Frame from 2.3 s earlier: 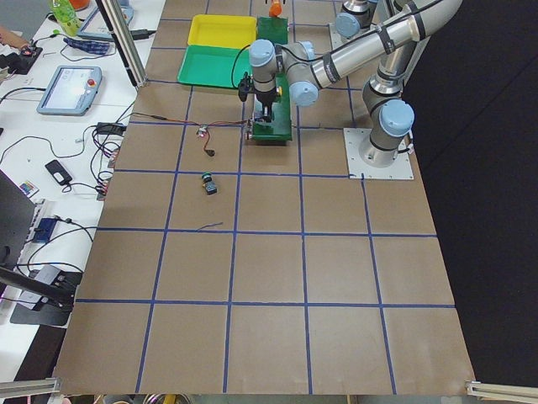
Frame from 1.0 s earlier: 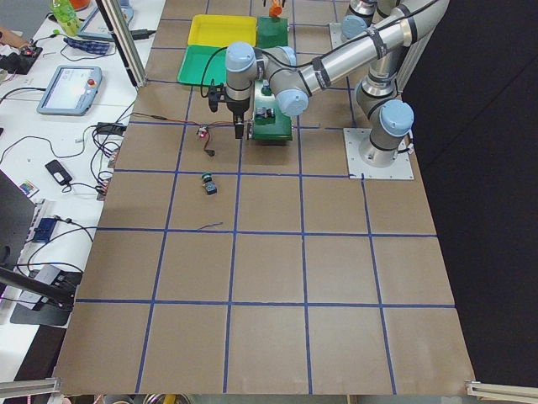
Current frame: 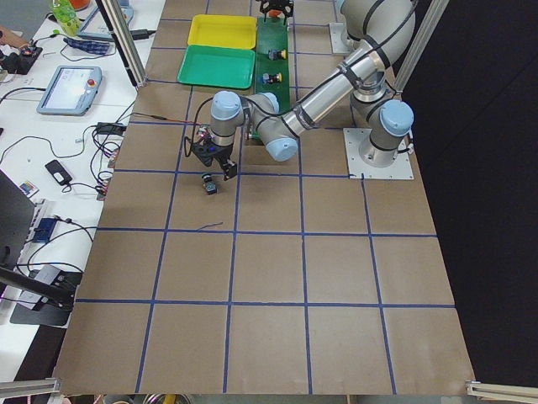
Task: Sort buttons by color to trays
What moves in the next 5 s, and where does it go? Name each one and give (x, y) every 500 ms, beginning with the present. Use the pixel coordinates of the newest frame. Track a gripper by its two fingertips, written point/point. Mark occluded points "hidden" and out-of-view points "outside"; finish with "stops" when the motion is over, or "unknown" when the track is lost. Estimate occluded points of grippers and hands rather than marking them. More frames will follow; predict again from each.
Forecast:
green push button: (208, 183) (208, 183) (208, 183) (208, 183) (208, 183) (213, 171) (217, 160) (231, 145) (248, 129) (263, 120) (266, 120)
green push button: hidden (266, 102) (266, 99) (266, 96) (266, 93) (266, 90) (266, 87) hidden hidden hidden hidden
yellow push button: (277, 55) (277, 52) (277, 49) (277, 47) (277, 45) (277, 42) (277, 39) (274, 36) (270, 32) (257, 28) (247, 33)
yellow push button: (272, 78) (272, 75) (272, 72) (272, 69) (272, 66) (272, 64) (272, 61) hidden hidden hidden hidden
robot's left gripper: (226, 179)/(211, 163) (222, 184)/(201, 174) (220, 183)/(197, 179) (221, 182)/(198, 180) (223, 183)/(203, 181) (218, 181)/(209, 180) (222, 163)/(215, 160) (242, 144)/(238, 138) (257, 126)/(254, 120) (270, 122)/(268, 116) (271, 122)/(269, 114)
robot's right gripper: (284, 26)/(266, 23) (282, 29)/(267, 21) (280, 31)/(274, 21) (280, 33)/(279, 22) (279, 33)/(279, 22) (278, 36)/(278, 26) (277, 39)/(276, 29) (276, 41)/(276, 32) (274, 39)/(274, 35) (254, 30)/(254, 26) (233, 28)/(233, 23)

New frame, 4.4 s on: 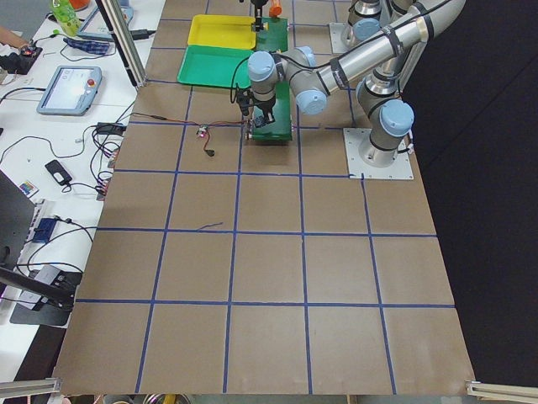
green push button: (263, 120) (265, 120) (268, 119) (269, 118) (269, 116) (269, 113) (269, 110) (269, 107) (269, 104) (269, 101) (269, 98)
green push button: hidden hidden hidden hidden hidden (267, 66) (267, 64) (267, 62) (267, 60) (267, 57) (267, 55)
yellow push button: (259, 27) (249, 32) (239, 37) (233, 40) stops
robot's left gripper: (269, 122)/(267, 116) (271, 122)/(270, 114) (269, 124)/(266, 105) (254, 117)/(251, 97) (248, 102)/(244, 83) (250, 82)/(250, 64) (255, 77)/(256, 60) (260, 79)/(260, 62) (261, 80)/(261, 63) (265, 79)/(265, 62) (266, 78)/(266, 61)
robot's right gripper: (258, 32)/(258, 28) (235, 27)/(235, 23) (232, 32)/(232, 24) (240, 27)/(240, 16) (258, 30)/(258, 19) (266, 43)/(267, 32) (270, 48)/(271, 39) (265, 43)/(265, 38) (240, 28)/(240, 23) (232, 22)/(232, 17) (235, 22)/(234, 13)

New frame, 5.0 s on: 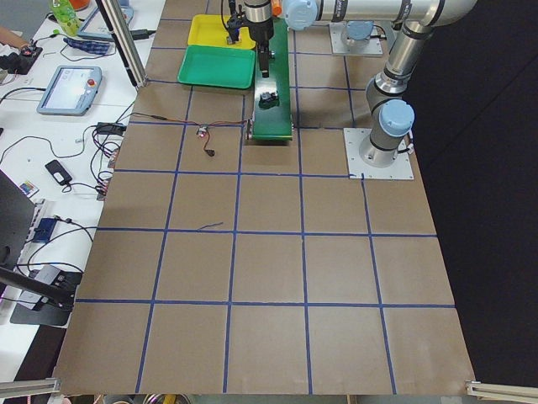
green push button: (269, 98) (269, 94) (269, 91) (269, 88) (270, 85) (270, 82) (270, 80) (270, 78) (270, 76) (270, 73) (270, 70)
green push button: (267, 55) (267, 52) (267, 50) hidden hidden hidden hidden hidden (223, 57) stops
robot's right gripper: (235, 22)/(234, 13) (249, 23)/(248, 14) (268, 32)/(267, 22) (266, 35)/(266, 24) (267, 41)/(266, 30) (269, 48)/(268, 38) (265, 46)/(265, 41) (238, 39)/(238, 33) (224, 42)/(224, 37) (227, 40)/(226, 29) (241, 28)/(239, 16)

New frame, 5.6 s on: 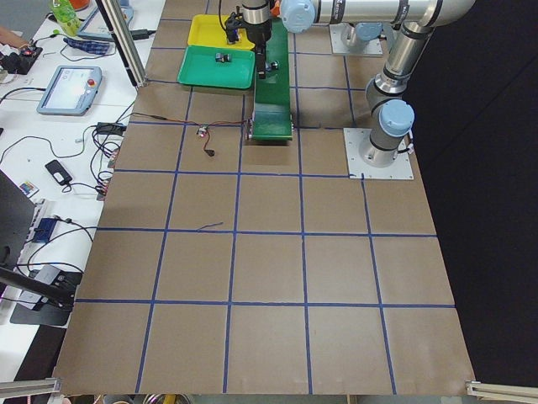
green push button: (270, 66) (270, 64) (270, 61) (270, 58) (270, 56) (270, 53) (270, 51) (270, 48) (270, 46) (269, 44) (268, 41)
robot's right gripper: (268, 36)/(267, 25) (271, 40)/(270, 29) (268, 37)/(266, 26) (268, 37)/(266, 26) (267, 30)/(265, 19) (269, 30)/(268, 18) (270, 31)/(269, 19) (273, 39)/(272, 27) (273, 44)/(272, 32) (270, 51)/(270, 40) (268, 48)/(267, 43)

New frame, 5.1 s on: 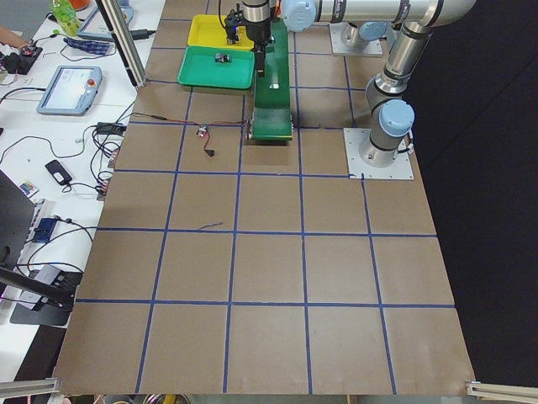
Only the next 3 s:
green push button: (267, 40) (253, 50) (238, 60) (225, 68) stops
robot's right gripper: (265, 46)/(264, 41) (238, 40)/(238, 34) (223, 47)/(222, 41) (223, 40)/(223, 28) (235, 6)/outside outside outside

